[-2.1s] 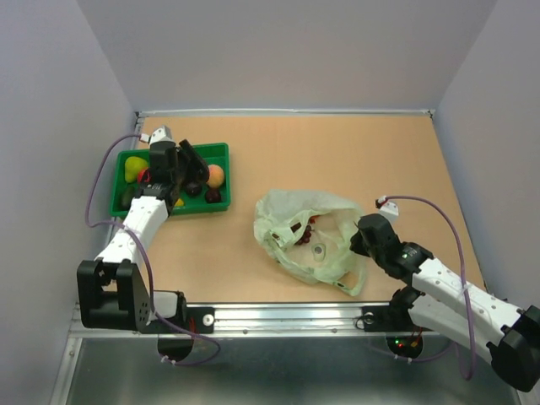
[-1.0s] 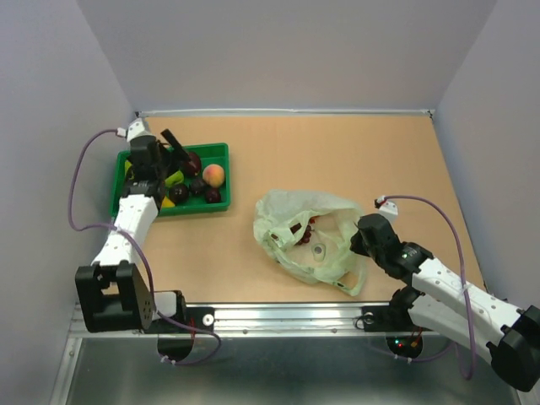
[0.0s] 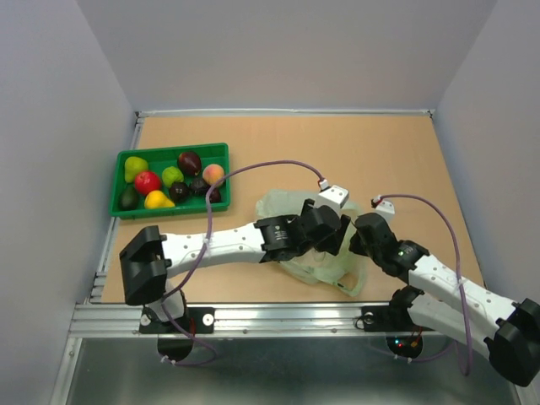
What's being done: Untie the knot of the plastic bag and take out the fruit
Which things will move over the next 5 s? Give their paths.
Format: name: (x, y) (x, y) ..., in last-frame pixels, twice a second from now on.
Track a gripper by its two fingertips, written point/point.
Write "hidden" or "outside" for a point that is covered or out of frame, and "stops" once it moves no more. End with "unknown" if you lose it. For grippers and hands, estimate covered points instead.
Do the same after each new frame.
small red round fruit: hidden hidden (310, 213) hidden (313, 222) (321, 228) hidden (330, 210) (231, 153) (164, 173) (159, 180)
robot's left gripper: (319, 228)/(340, 238) (302, 212)/(323, 219) (302, 199)/(324, 205) (301, 206)/(322, 212) (304, 203)/(326, 209) (308, 216)/(331, 227) (312, 224)/(332, 233) (320, 220)/(340, 232) (237, 150)/(259, 149) (145, 170)/(164, 159) (149, 178)/(170, 166)

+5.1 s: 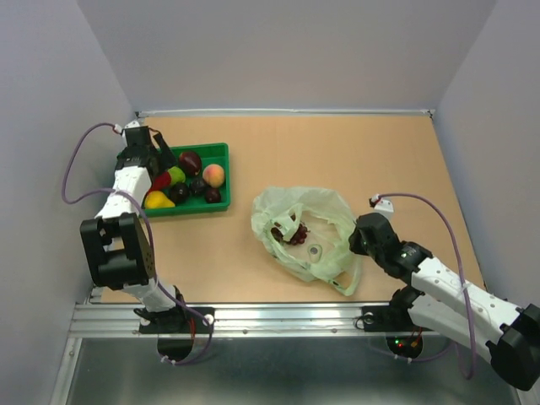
robot's left gripper: (148, 176)/(171, 163) (195, 173)/(223, 169) (286, 219)/(313, 236) (308, 235)/(331, 252) (264, 215)/(288, 222) (291, 216)/(317, 229) (290, 237)/(311, 250) (276, 226)/(302, 231) (291, 220)/(293, 220) (306, 242)/(306, 242) (304, 219)/(304, 219)
robot's right gripper: (350, 237)/(351, 237) (329, 221)/(348, 220) (324, 225)/(341, 223) (337, 228)/(355, 230) (338, 234)/(354, 238) (336, 235)/(352, 236) (333, 231)/(349, 231) (333, 235)/(349, 235) (333, 235)/(346, 236) (342, 233)/(345, 233) (345, 227)/(345, 227)

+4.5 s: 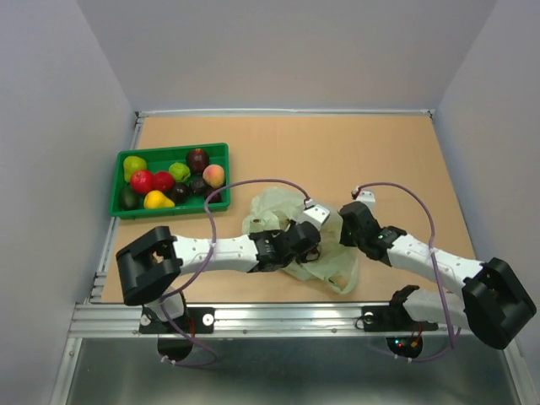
pale green plastic bag: (302, 237) (302, 232) (304, 227) (307, 225) (305, 225) (307, 225) (312, 226) (355, 202) (374, 191) (384, 185) (384, 185)
bunch of dark red grapes: hidden hidden (248, 159) (190, 148) hidden (185, 173) stops
robot's left gripper: (306, 243)/(306, 243) (303, 219)/(303, 219) (248, 128)/(248, 128) (179, 159)/(179, 159) (169, 160)/(190, 152) (168, 183)/(196, 174) (166, 179)/(196, 172) (165, 179)/(195, 172) (155, 183)/(186, 175) (49, 237)/(83, 220) (57, 241)/(91, 224)
robot's right gripper: (342, 233)/(345, 233) (345, 227)/(345, 227) (348, 229)/(348, 229) (353, 220)/(353, 220) (343, 218)/(349, 219) (319, 203)/(344, 198) (338, 198)/(338, 198) (418, 174)/(418, 174) (407, 163)/(436, 176) (438, 171)/(469, 184) (424, 196)/(455, 202)

